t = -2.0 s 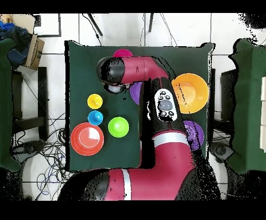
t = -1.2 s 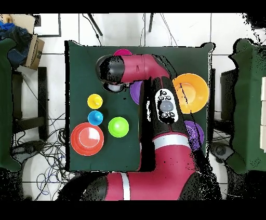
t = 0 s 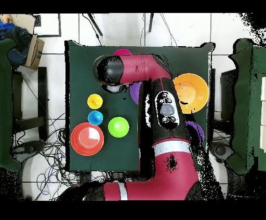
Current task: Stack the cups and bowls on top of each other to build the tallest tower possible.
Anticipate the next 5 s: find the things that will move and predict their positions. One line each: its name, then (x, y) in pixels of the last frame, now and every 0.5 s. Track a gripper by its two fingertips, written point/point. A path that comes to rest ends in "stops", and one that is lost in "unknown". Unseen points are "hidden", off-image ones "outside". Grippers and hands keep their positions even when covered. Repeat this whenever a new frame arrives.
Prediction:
gripper: (116, 80)/(125, 82) (115, 87)/(124, 88) (115, 90)/(123, 92) (116, 92)/(124, 93) (117, 99)/(126, 100) (117, 104)/(126, 104) (117, 104)/(126, 105) (114, 107)/(123, 107) (110, 108)/(119, 109) (109, 111)/(117, 111) (107, 115)/(115, 115)

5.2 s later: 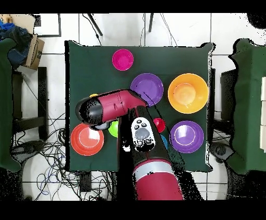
gripper: (107, 116)/(115, 116) (106, 116)/(114, 116) (104, 120)/(113, 119) (103, 119)/(111, 119) (105, 118)/(114, 118) (111, 115)/(120, 115) (108, 119)/(116, 119) (104, 120)/(112, 120) (104, 119)/(112, 119) (104, 119)/(112, 119) (102, 121)/(110, 120)

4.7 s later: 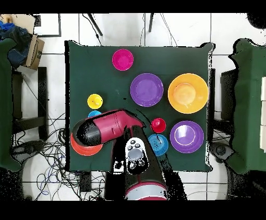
gripper: (103, 120)/(112, 119) (102, 121)/(110, 121) (103, 124)/(111, 123) (105, 126)/(113, 125) (105, 126)/(113, 126) (100, 128)/(108, 127) (100, 128)/(108, 127) (101, 128)/(109, 127) (100, 131)/(108, 129) (102, 133)/(110, 132) (103, 134)/(111, 133)

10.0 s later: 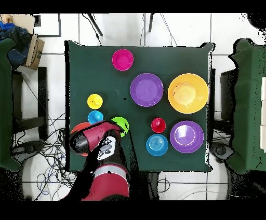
red-orange bowl: (86, 139) (86, 139) (86, 139) (86, 139) (87, 139) (89, 139) (93, 138) stops
gripper: (99, 133)/(106, 132) (98, 134)/(105, 133) (98, 134)/(105, 133) (98, 134)/(105, 133) (99, 134)/(106, 133) (99, 133)/(106, 132) (104, 132)/(111, 131) stops

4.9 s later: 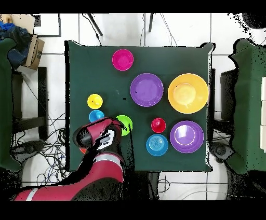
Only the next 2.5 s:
gripper: (104, 131)/(111, 130) (104, 131)/(111, 130) (104, 131)/(111, 130) (105, 130)/(112, 129) (107, 128)/(114, 128) (109, 128)/(113, 127)

